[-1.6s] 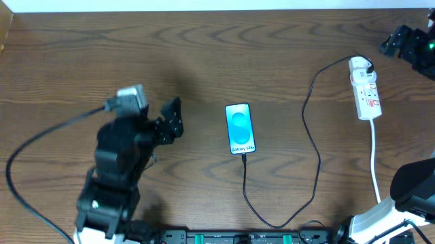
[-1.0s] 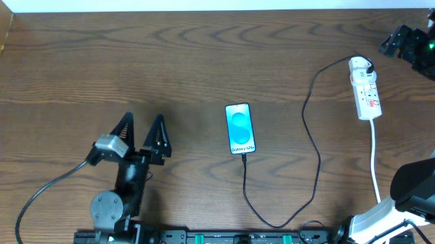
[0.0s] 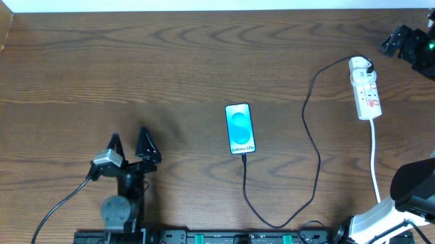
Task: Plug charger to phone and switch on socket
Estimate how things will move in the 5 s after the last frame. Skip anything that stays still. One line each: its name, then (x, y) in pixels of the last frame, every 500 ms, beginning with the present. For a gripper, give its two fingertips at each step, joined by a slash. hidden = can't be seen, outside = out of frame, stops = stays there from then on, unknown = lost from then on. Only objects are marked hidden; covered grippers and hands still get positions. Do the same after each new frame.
robot's left gripper: (117, 133)/(143, 127) (116, 142)/(144, 134) (119, 139)/(150, 136) stops
robot's right gripper: (381, 46)/(412, 64) (381, 46)/(412, 64) (381, 46)/(412, 64) (381, 46)/(412, 64) (381, 46)/(412, 64) (381, 46)/(412, 64) (381, 46)/(412, 64) (382, 46)/(413, 64) (385, 23)/(425, 34) (344, 74)/(383, 76) (341, 111)/(380, 111)

